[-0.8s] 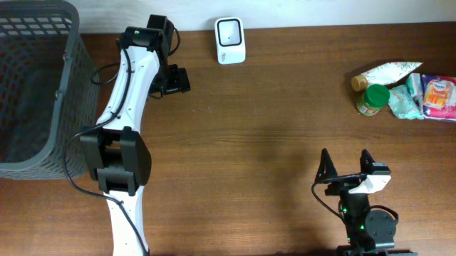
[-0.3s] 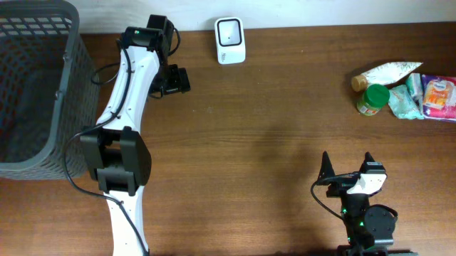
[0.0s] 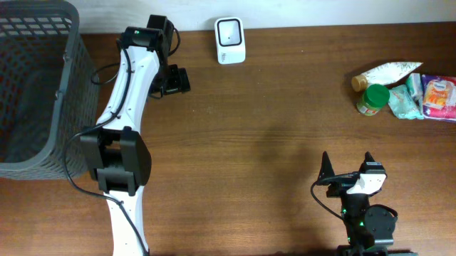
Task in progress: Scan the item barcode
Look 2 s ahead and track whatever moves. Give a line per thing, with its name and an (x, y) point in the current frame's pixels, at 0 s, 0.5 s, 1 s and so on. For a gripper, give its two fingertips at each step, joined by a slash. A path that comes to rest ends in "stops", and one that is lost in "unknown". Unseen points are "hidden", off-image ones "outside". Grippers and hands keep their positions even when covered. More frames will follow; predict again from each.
robot's left gripper: (148, 100)/(181, 93) (164, 108)/(200, 106) (131, 163)/(168, 162) (120, 163)/(158, 162) (122, 162)/(160, 163)

